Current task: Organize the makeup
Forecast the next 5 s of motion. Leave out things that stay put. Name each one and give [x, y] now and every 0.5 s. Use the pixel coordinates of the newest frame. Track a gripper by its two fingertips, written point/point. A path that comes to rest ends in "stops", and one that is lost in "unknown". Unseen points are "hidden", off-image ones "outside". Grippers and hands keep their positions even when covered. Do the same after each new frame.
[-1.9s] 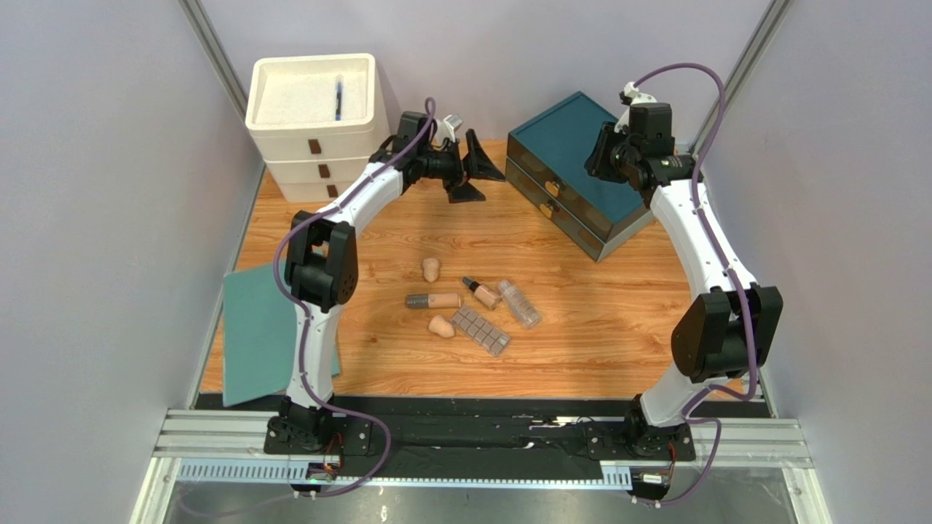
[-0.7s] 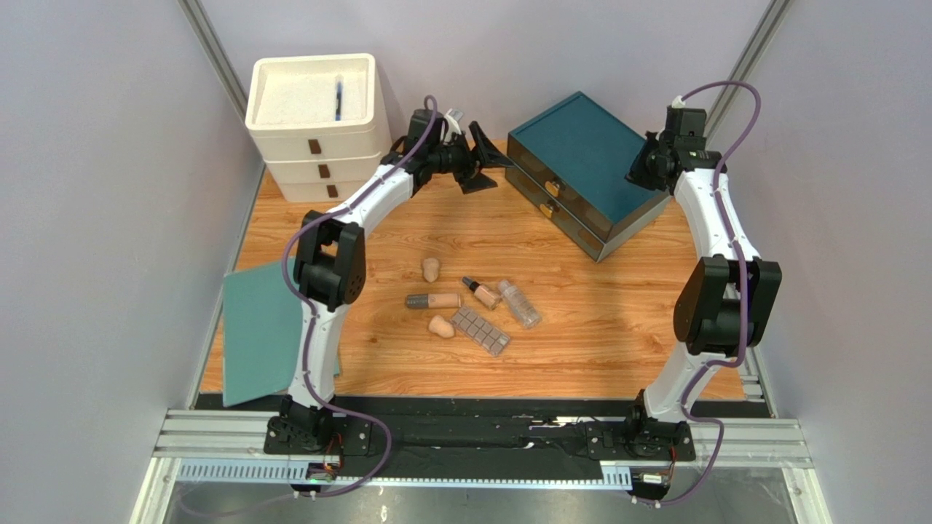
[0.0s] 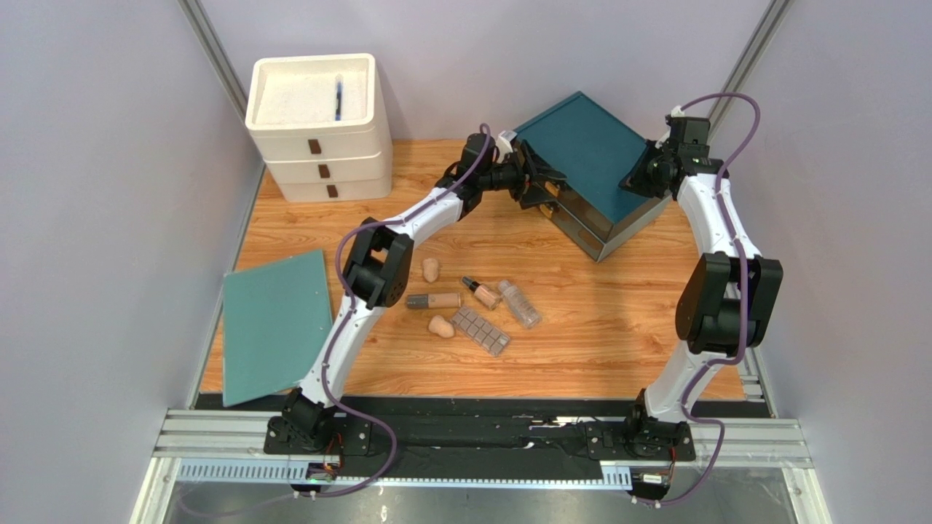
transparent upper drawer: [572, 179] [572, 179] [572, 180] [566, 186] [550, 199] [544, 203] stops
foundation tube with grey cap: [434, 301] [434, 301] [434, 301] [434, 301] [434, 301] [434, 301] [434, 301] [434, 301] [434, 302] [433, 298] [451, 257]
robot's left gripper: [554, 196]/[564, 177] [553, 199]/[561, 182] [557, 193]/[559, 187] [545, 198]/[548, 191] [518, 216]/[521, 209] [493, 231]/[515, 213] [448, 244]/[478, 247] [418, 282]/[444, 299] [424, 293]/[446, 309] [430, 303]/[437, 309] [439, 260]/[448, 266]

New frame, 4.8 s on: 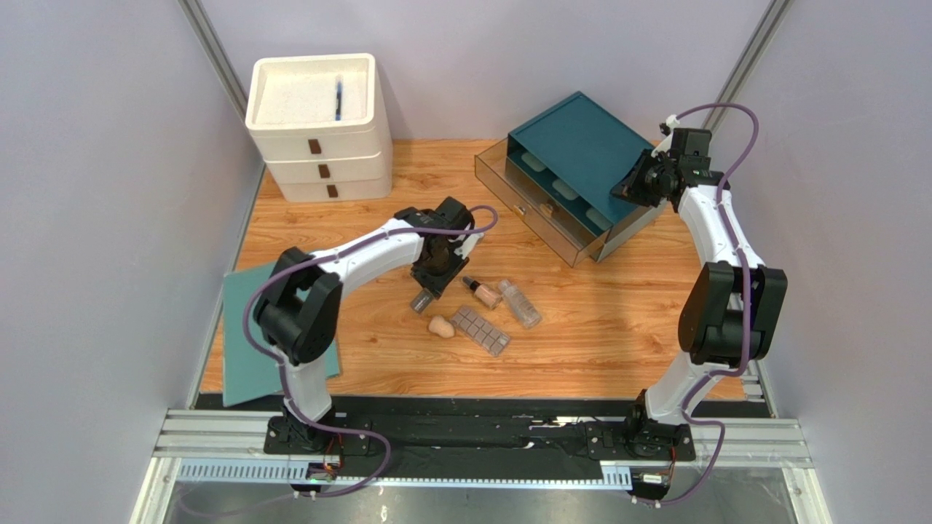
foundation tube with grey cap: [433, 288] [486, 196] [540, 176] [542, 184] [561, 201] [551, 207] [544, 215] [537, 219] stops
robot's left gripper: [429, 290]/[438, 296] [487, 196]/[498, 199] [541, 180]/[550, 178] [541, 188]/[552, 182] [535, 183]/[559, 173] [471, 212]/[502, 223] [470, 265]/[495, 288] [479, 280]/[499, 306] [471, 290]/[490, 316] [470, 295]/[483, 313] [476, 275]/[491, 293]

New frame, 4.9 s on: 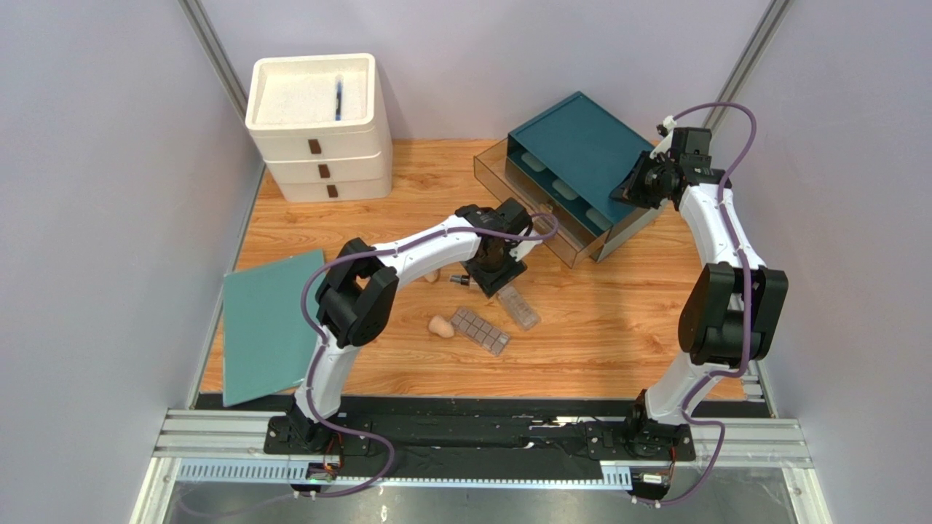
small foundation bottle with black cap: [472, 281] hidden hidden hidden [569, 211] [582, 215] [595, 221] stops
robot's left gripper: [475, 278]/[489, 296] [498, 203]/[520, 217] [526, 143]/[550, 147] [545, 183]/[566, 186] [544, 181]/[574, 188] [512, 194]/[543, 206] [481, 272]/[516, 266] [492, 320]/[524, 302] [512, 325]/[531, 312] [523, 323]/[535, 314] [513, 307]/[525, 301]

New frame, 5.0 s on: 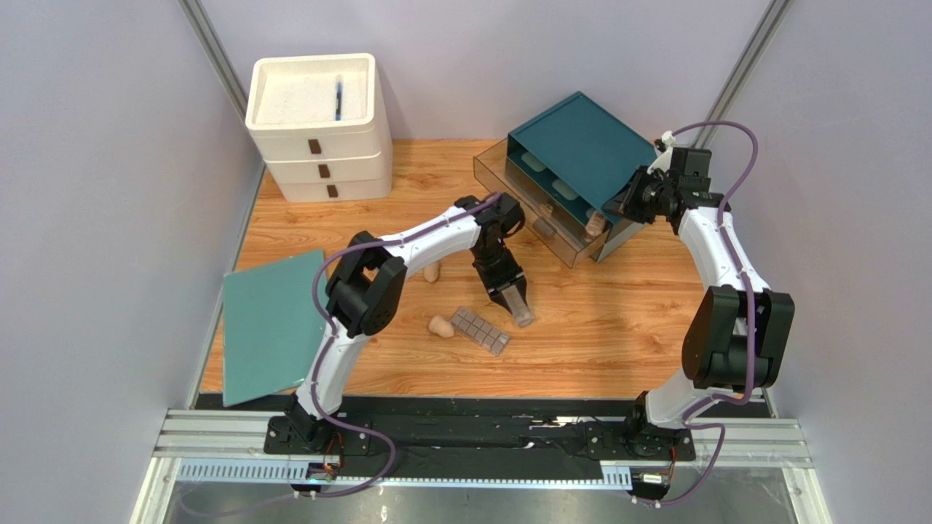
foundation tube with grey cap: [534, 220] [534, 220] [534, 220] [534, 220] [534, 220] [534, 220] [534, 220] [534, 220] [531, 216] [524, 204] [519, 206]
small foundation bottle with black cap: [597, 221] [600, 223] [600, 223] [597, 221] [598, 222] [599, 223] [597, 223] [595, 221] [589, 221] [577, 221] hidden
clear plastic bottle: [515, 303] [543, 284] [562, 277] [566, 275] [563, 276] [558, 278] [557, 278] [557, 278] [554, 279] stops
robot's left gripper: [512, 311]/[525, 305] [524, 256]/[525, 255] [529, 289]/[549, 277] [536, 276]/[558, 263] [513, 272]/[535, 259] [513, 276]/[533, 262] [519, 287]/[537, 272] [489, 262]/[504, 244] stops
robot's right gripper: [606, 208]/[606, 208] [606, 208]/[606, 208] [607, 208]/[607, 208] [611, 197]/[612, 197] [587, 272]/[605, 277] [570, 296]/[594, 301] [577, 279]/[602, 284] [560, 291]/[585, 292] [553, 290]/[578, 290] [542, 287]/[563, 286] [548, 286]/[572, 285]

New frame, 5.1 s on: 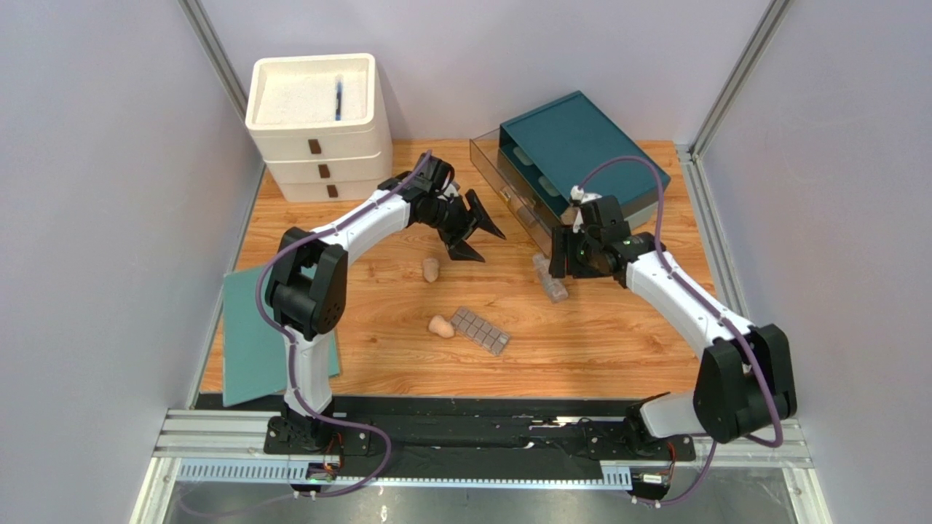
clear plastic bottle: [549, 278] [553, 277] [555, 277] [553, 277] [553, 277] [552, 277] [549, 274] [541, 232] [532, 170] [532, 176] hidden
robot's left gripper: [484, 259]/[504, 238] [494, 273]/[518, 261] [492, 278]/[518, 271] [482, 263]/[506, 256] [482, 270]/[504, 262] [481, 266]/[502, 257] [480, 263]/[500, 254] [479, 257]/[499, 247] [479, 252]/[499, 242] [483, 244]/[503, 233] [495, 233]/[509, 221]
robot's right gripper: [550, 271]/[576, 270] [571, 237]/[598, 240] [569, 260]/[592, 262] [553, 302]/[577, 303] [549, 286]/[575, 288] [544, 286]/[562, 287] [548, 300]/[561, 301] [543, 249]/[557, 245] [531, 194]/[545, 191] [528, 189]/[554, 183] [569, 168]/[576, 168]

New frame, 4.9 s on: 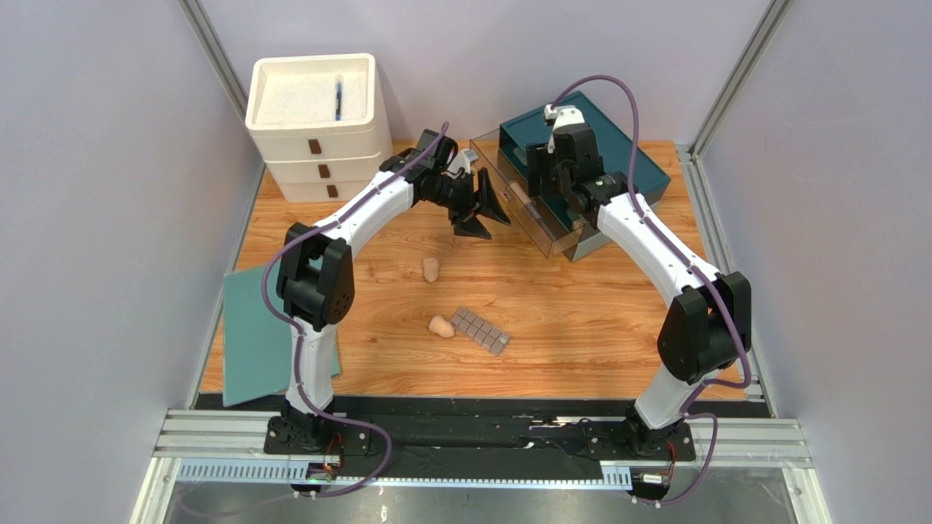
transparent upper drawer: [532, 194] [533, 193] [548, 185] [564, 176] stops
transparent lower drawer: [555, 195] [555, 195] [555, 195] [561, 196] [561, 196] [561, 196] [561, 196] [554, 203] [540, 215] [531, 220] [529, 221]
robot's left gripper: [491, 236]/[509, 223] [501, 224]/[501, 224] [536, 209]/[536, 209] [543, 224]/[546, 217] [531, 218]/[542, 197] [532, 222]/[540, 206] [531, 217]/[538, 204] [526, 221]/[534, 209] [493, 236]/[504, 224] [474, 231]/[497, 216] [424, 245]/[453, 240]
robot's right gripper: [536, 179]/[566, 175] [627, 164]/[627, 164] [610, 168]/[610, 168] stops

